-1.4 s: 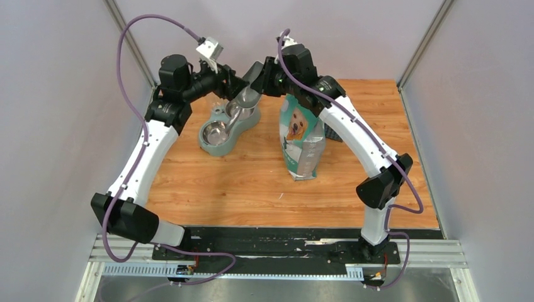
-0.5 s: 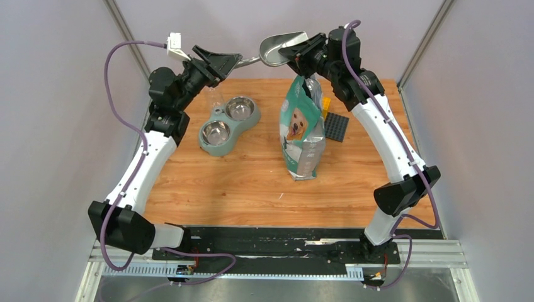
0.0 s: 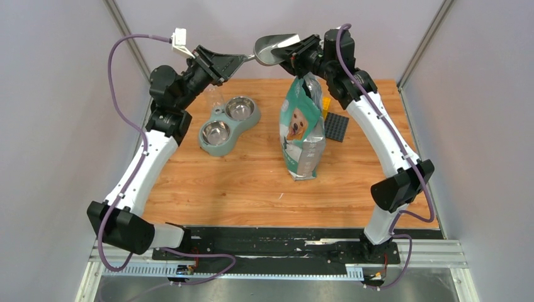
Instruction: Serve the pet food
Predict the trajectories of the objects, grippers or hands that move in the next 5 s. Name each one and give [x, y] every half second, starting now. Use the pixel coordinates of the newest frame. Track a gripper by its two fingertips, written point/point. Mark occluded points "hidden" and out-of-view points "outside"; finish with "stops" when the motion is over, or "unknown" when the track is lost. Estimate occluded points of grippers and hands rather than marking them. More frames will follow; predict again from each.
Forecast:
metal scoop: [270, 51] [265, 52] [260, 53] [254, 55] [247, 57] [249, 58] [249, 58] [251, 60] [254, 61] [235, 71] [214, 81]
teal and silver pet food bag: [302, 128] [302, 128] [302, 128] [302, 128] [302, 127] [302, 127] [301, 127] [308, 128] [308, 128] [293, 132] [278, 137]
robot's left gripper: [243, 58]/[246, 56] [245, 57]/[246, 56] [243, 59]/[245, 57] [227, 60]/[230, 58] [223, 61]/[226, 60] [225, 62]/[227, 61] [225, 62]/[228, 61] [226, 63]/[229, 62] [229, 63]/[231, 62] [220, 65]/[223, 64] [191, 85]/[195, 84]
robot's right gripper: [272, 52]/[274, 57] [271, 52]/[273, 57] [269, 51]/[273, 61] [275, 49]/[288, 63] [313, 64]/[331, 70] [304, 96]/[316, 98] [304, 97]/[310, 97] [323, 96]/[324, 96] [321, 97]/[322, 97] [284, 102]/[285, 103] [260, 107]/[261, 107]

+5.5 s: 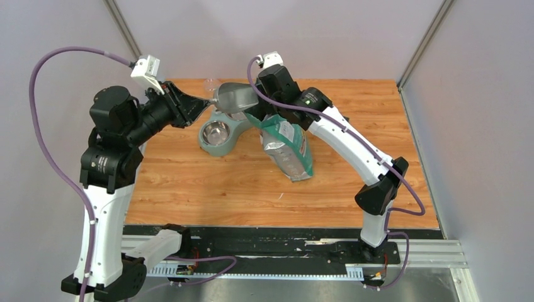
metal scoop: [231, 98] [241, 106] [246, 114] [252, 120] [259, 125] [263, 125] [260, 112] [257, 103] [257, 103] [255, 98] [253, 95]
teal and silver pet food bag: [279, 138] [279, 140] [276, 141] [273, 142] [271, 141] [274, 139] [282, 135] [287, 133] [290, 133] [295, 130] [297, 129]
robot's left gripper: [205, 100]/[209, 100] [220, 104]/[223, 104] [223, 112]/[227, 112] [230, 118]/[233, 117] [234, 115]/[237, 114] [248, 113]/[251, 112] [244, 112]/[247, 110] [233, 102]/[236, 100] [229, 103]/[231, 101] [225, 99]/[226, 97] [221, 96]/[222, 94]
robot's right gripper: [271, 101]/[272, 101] [268, 102]/[269, 101] [264, 103]/[265, 102] [257, 106]/[258, 105] [250, 109]/[251, 108] [253, 110]/[254, 110] [266, 103]/[267, 103] [280, 96]/[281, 95] [283, 95]/[284, 95] [292, 91]/[293, 91] [302, 88]/[303, 88]

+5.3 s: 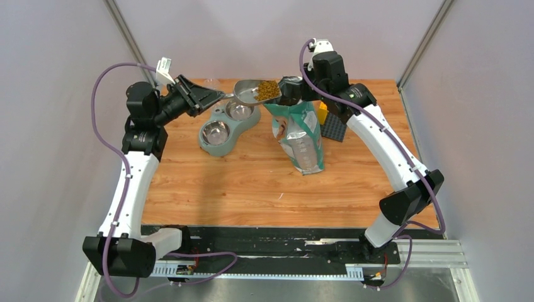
metal scoop: [252, 93] [251, 82] [238, 82] [226, 85] [223, 104] [222, 110] [223, 114] [226, 114] [227, 113] [226, 110] [226, 106]
robot's left gripper: [221, 94]/[223, 92] [221, 85]/[222, 82] [206, 75]/[207, 72] [203, 92]/[204, 89] [203, 111]/[204, 108] [203, 116]/[204, 113] [208, 121]/[209, 118] [212, 117]/[213, 113] [215, 112]/[218, 108] [217, 107]/[220, 105] [222, 97]/[227, 97]
robot's right gripper: [302, 88]/[303, 88] [305, 87]/[306, 87] [311, 86]/[312, 87] [312, 87]/[313, 87] [313, 86]/[314, 86] [314, 86]/[315, 86] [315, 86]/[316, 86] [317, 86]/[319, 86] stops

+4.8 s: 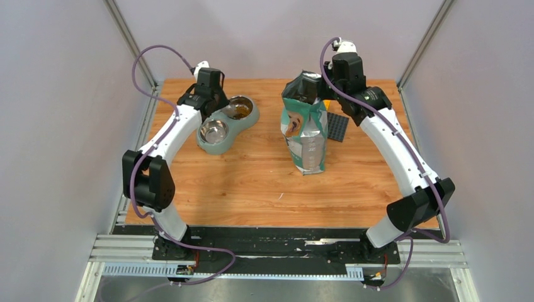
metal scoop: [225, 108] [228, 102] [236, 85] [247, 84] [258, 84] [269, 87] [280, 101] [289, 110] [289, 111] [285, 108] [278, 98]
teal and silver pet food bag: [305, 124] [305, 124] [304, 125] [302, 125] [299, 126] [297, 127] stops
robot's left gripper: [221, 102]/[225, 100] [223, 98]/[228, 97] [220, 65]/[225, 65] [214, 49]/[219, 50] [233, 74]/[237, 75] [244, 82]/[248, 82] [260, 98]/[264, 99] [277, 101]/[280, 101] [281, 102]/[284, 102] [277, 100]/[280, 100] [255, 90]/[258, 89]
robot's right gripper: [318, 86]/[320, 86] [320, 87]/[321, 87] [315, 88]/[316, 88] [301, 89]/[302, 88] [302, 88]/[303, 88] [300, 89]/[301, 89] [291, 91]/[292, 91] [289, 91]/[290, 91] [291, 90]/[292, 90] [289, 90]/[290, 90] [296, 87]/[297, 87]

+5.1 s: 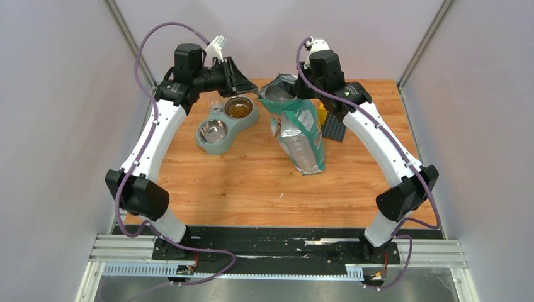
metal scoop: [277, 96] [269, 89] [260, 84] [257, 83] [247, 76] [226, 77] [204, 104] [203, 133] [193, 138] [193, 133] [196, 127]
robot's left gripper: [253, 88]/[256, 87] [241, 82]/[243, 80] [231, 78]/[232, 76] [227, 79]/[227, 76] [217, 73]/[217, 70] [194, 78]/[193, 75] [178, 110]/[178, 107] [180, 136]/[181, 133] [172, 141]/[173, 137] [175, 132]/[177, 129] [188, 122]/[192, 121]
robot's right gripper: [297, 87]/[298, 87] [296, 87]/[297, 87] [297, 87]/[298, 87] [299, 86]/[300, 86] [302, 85]/[303, 85] [306, 85]/[307, 85] [308, 85]/[309, 85] [310, 84]/[311, 84] [313, 84]/[314, 84] [317, 84]/[318, 84] [318, 84]/[319, 84]

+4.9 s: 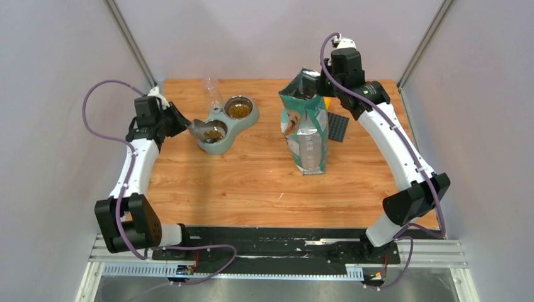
metal scoop: [199, 129] [194, 114] [234, 69] [271, 78] [276, 85] [287, 95] [293, 105] [292, 106] [286, 95] [274, 87] [267, 85]
robot's left gripper: [186, 125]/[190, 123] [181, 112]/[185, 111] [206, 70]/[209, 70] [251, 74]/[254, 74] [252, 79]/[255, 80] [284, 94]/[288, 95] [292, 95]/[295, 97] [285, 95]/[288, 96] [263, 79]/[265, 78] [245, 76]/[246, 74] [232, 77]/[232, 74]
robot's right gripper: [318, 84]/[319, 84] [318, 84]/[319, 84] [316, 84]/[317, 85] [306, 86]/[307, 85] [306, 85]/[308, 85] [304, 86]/[305, 85] [304, 86]/[305, 86] [301, 86]/[302, 86] [309, 85]/[310, 85] stops

